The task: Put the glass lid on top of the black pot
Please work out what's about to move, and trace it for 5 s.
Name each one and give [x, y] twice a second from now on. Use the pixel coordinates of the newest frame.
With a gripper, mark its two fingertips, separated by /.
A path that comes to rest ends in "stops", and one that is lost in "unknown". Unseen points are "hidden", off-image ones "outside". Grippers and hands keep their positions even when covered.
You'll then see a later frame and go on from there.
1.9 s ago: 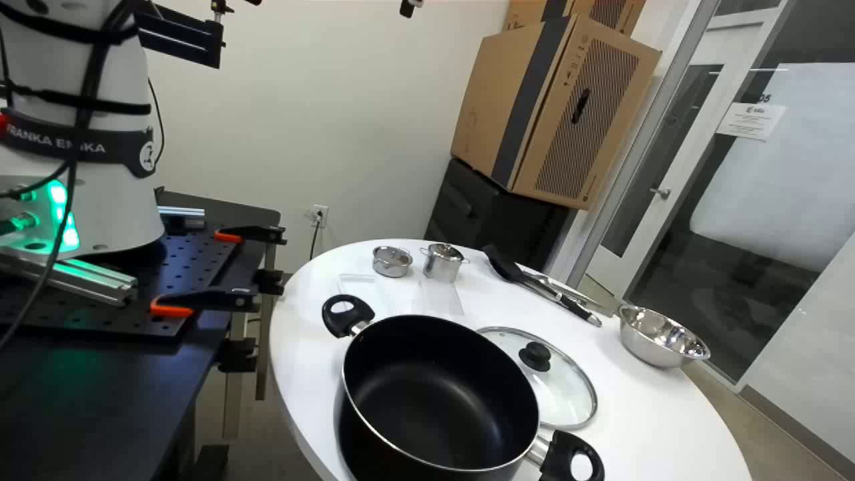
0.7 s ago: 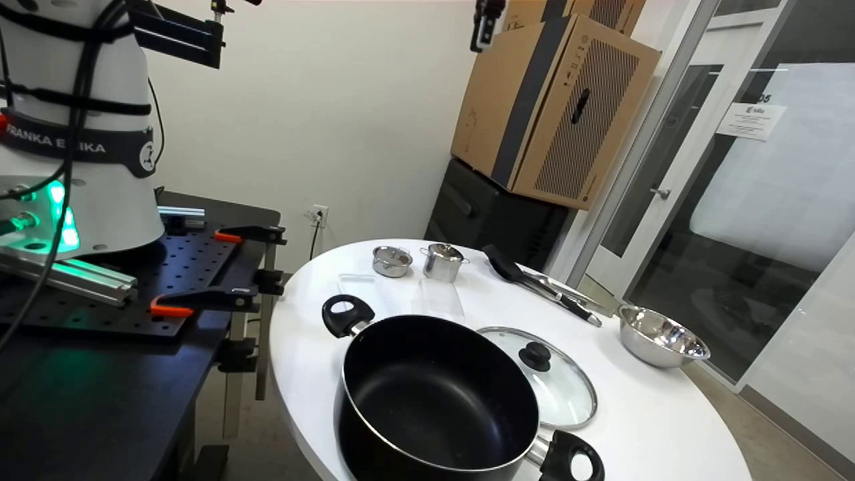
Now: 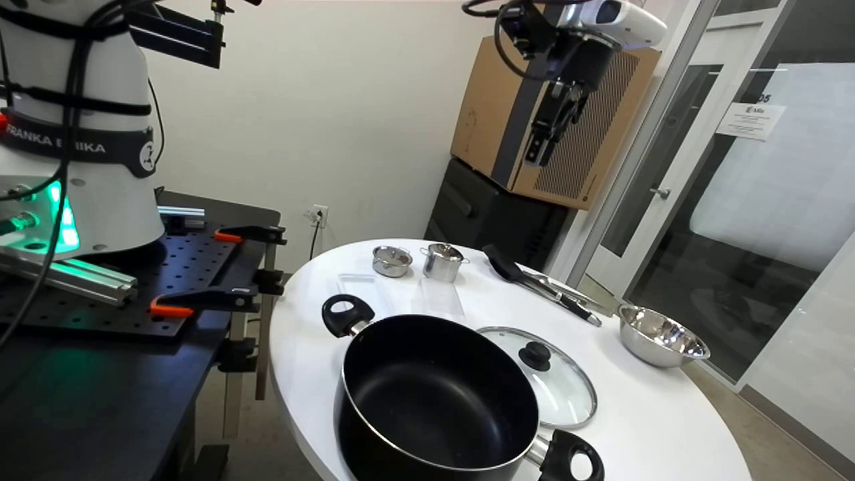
gripper: [530, 168]/[540, 169] [532, 193]/[548, 195] [548, 214]/[564, 211] [561, 289]/[581, 280] [557, 335]/[578, 327] [541, 344]/[559, 339] [540, 345]/[558, 340] [526, 340]/[543, 335] [521, 348]/[538, 343] [520, 347]/[534, 340] [532, 346]/[545, 339]

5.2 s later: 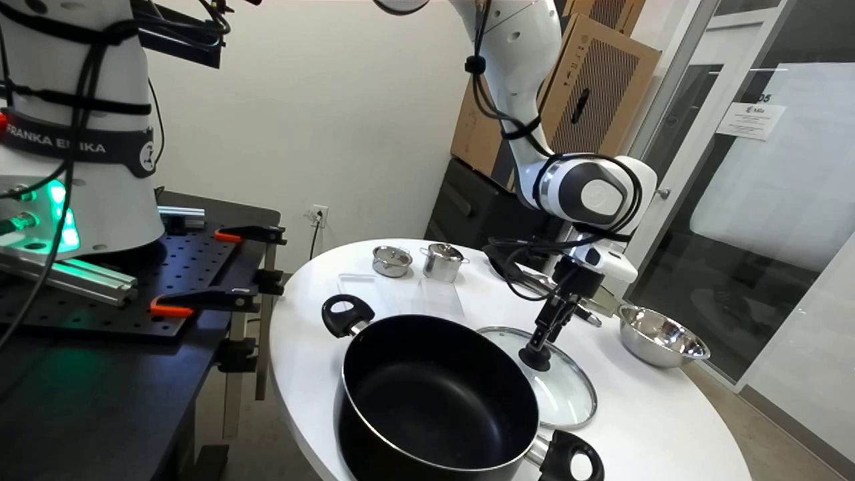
glass lid with black knob: [532, 375] [532, 375] [534, 375] [537, 369] [543, 359] [568, 328] [575, 310] [554, 318] [530, 319] [522, 334] [499, 356]
gripper: [534, 349]/[548, 342] [532, 357]/[545, 350] [537, 362]/[545, 357] [539, 362]/[547, 357] [547, 348]/[555, 343] [574, 315]/[582, 310] [581, 293]/[589, 289] [556, 302]/[561, 299] [539, 298]/[545, 295] [531, 310]/[538, 306] [511, 337]/[521, 330]

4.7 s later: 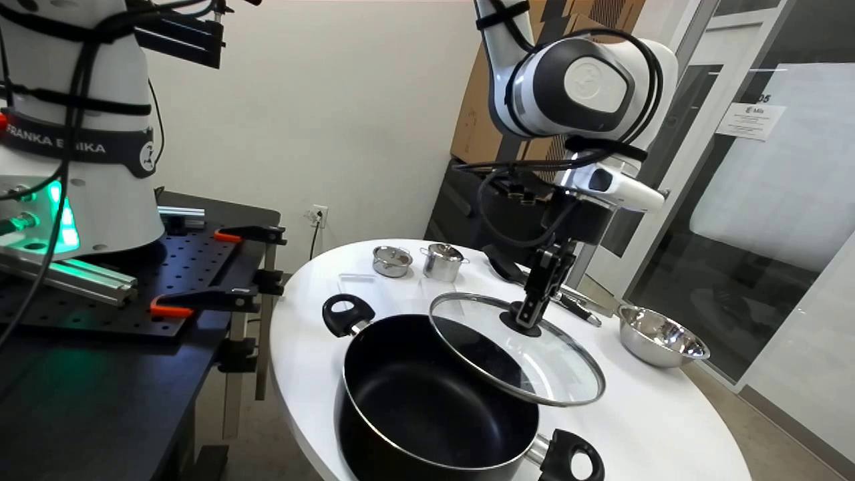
glass lid with black knob: [517, 347] [483, 364] [445, 354] [430, 348] [427, 347] [432, 352] [439, 366] [433, 375] [439, 377] [443, 377] [446, 377]
gripper: [525, 324]/[534, 319] [493, 339]/[504, 330] [453, 329]/[466, 317] [432, 321]/[449, 309] [433, 321]/[452, 308] [439, 325]/[458, 312] [447, 338]/[467, 324] [439, 348]/[459, 334] [444, 350]/[464, 335] [449, 350]/[468, 336] [453, 352]/[471, 339]

